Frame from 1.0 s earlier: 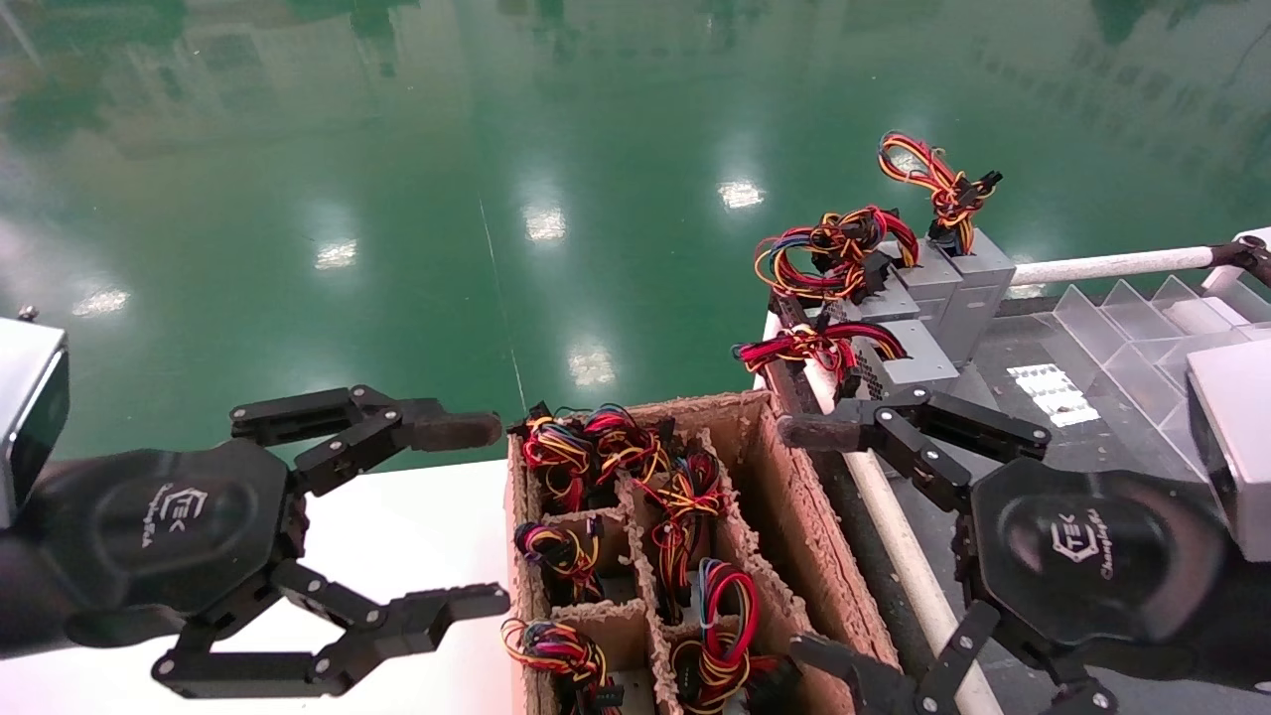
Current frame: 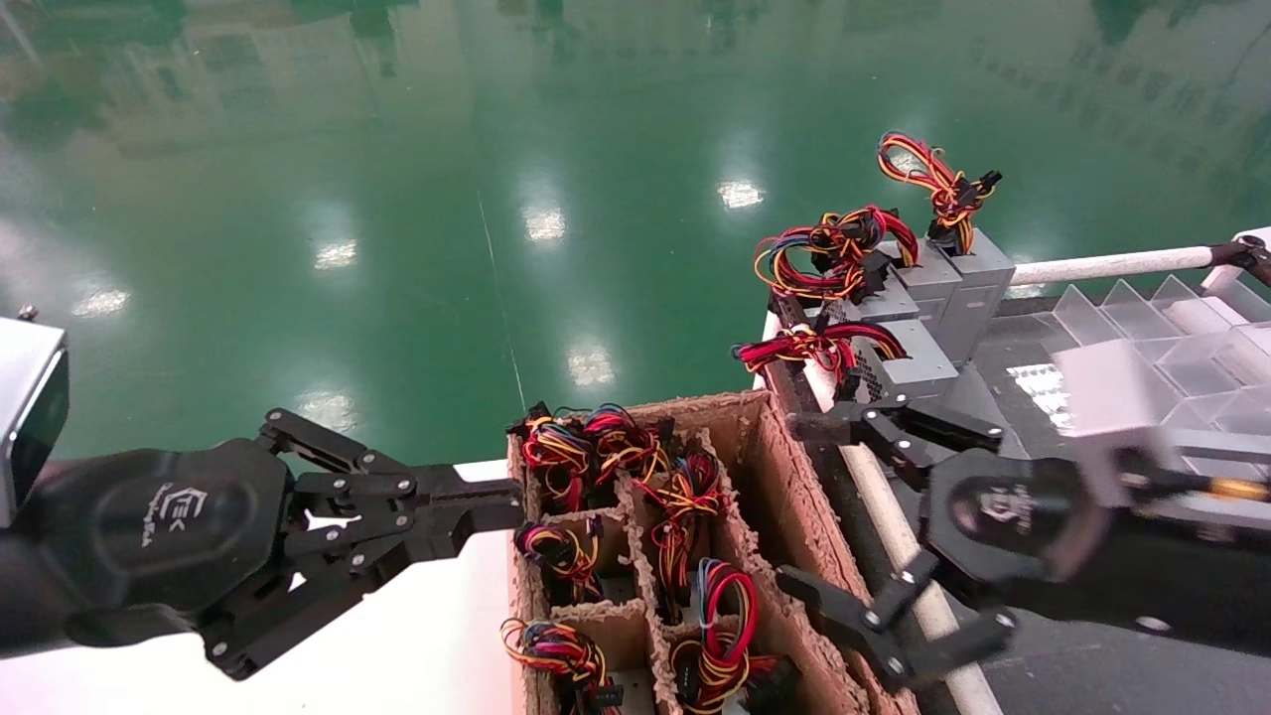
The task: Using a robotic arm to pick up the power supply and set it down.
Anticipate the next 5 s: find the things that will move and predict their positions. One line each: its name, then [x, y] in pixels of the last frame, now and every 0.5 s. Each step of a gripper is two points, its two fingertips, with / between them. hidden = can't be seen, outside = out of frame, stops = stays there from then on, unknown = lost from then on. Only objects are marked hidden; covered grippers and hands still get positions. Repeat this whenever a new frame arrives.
grey power supply with bundled cables: [725, 659] [725, 659] [725, 659] [724, 659] [722, 654] [719, 648] [723, 623] [751, 518] [778, 413] [919, 390] [1031, 372]
robot's left gripper: [524, 521]/[524, 491] [525, 511]/[525, 500] [524, 520]/[524, 492] [516, 559]/[516, 459] [495, 606]/[498, 427] [480, 629]/[486, 414] stops
robot's right gripper: [755, 589]/[777, 463] [724, 630]/[741, 524] [722, 637]/[730, 538] [716, 629]/[720, 556] [708, 605]/[710, 576] [698, 580]/[698, 573] [680, 539]/[681, 534] [702, 441]/[704, 435] [819, 247]/[822, 241] [1038, 111]/[1042, 106] [1094, 188]/[1098, 185]

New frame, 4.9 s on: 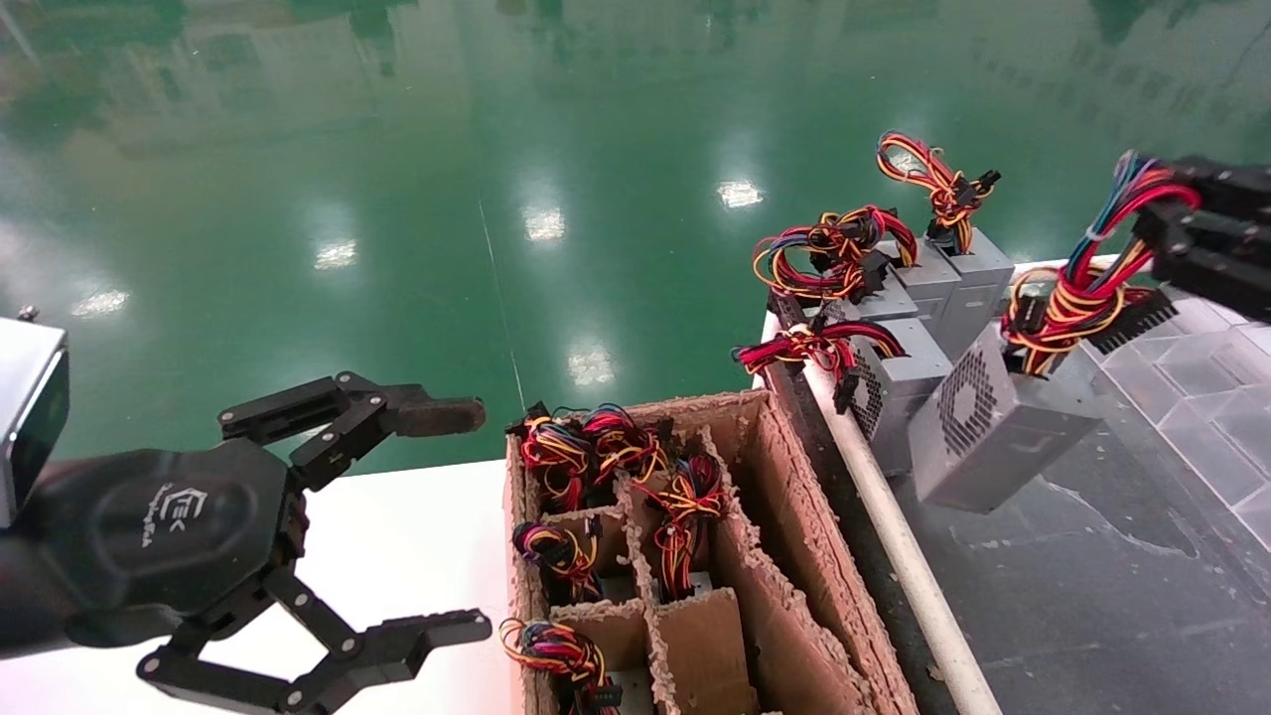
grey power supply with bundled cables: [1031, 371] [1033, 377] [1036, 382] [1012, 359] [981, 330] [968, 327] [964, 332] [965, 337] stops
robot's right gripper: [1094, 176]/[1098, 172] [1096, 200]/[1099, 197] [1097, 205]/[1100, 202] [1047, 198]/[1050, 195] [992, 178]/[996, 175] [965, 180]/[968, 177] [964, 188]/[970, 182] [963, 232]/[988, 209] [1026, 200]/[1084, 154] [1063, 152]/[1137, 99] [1005, 192]/[1070, 126]

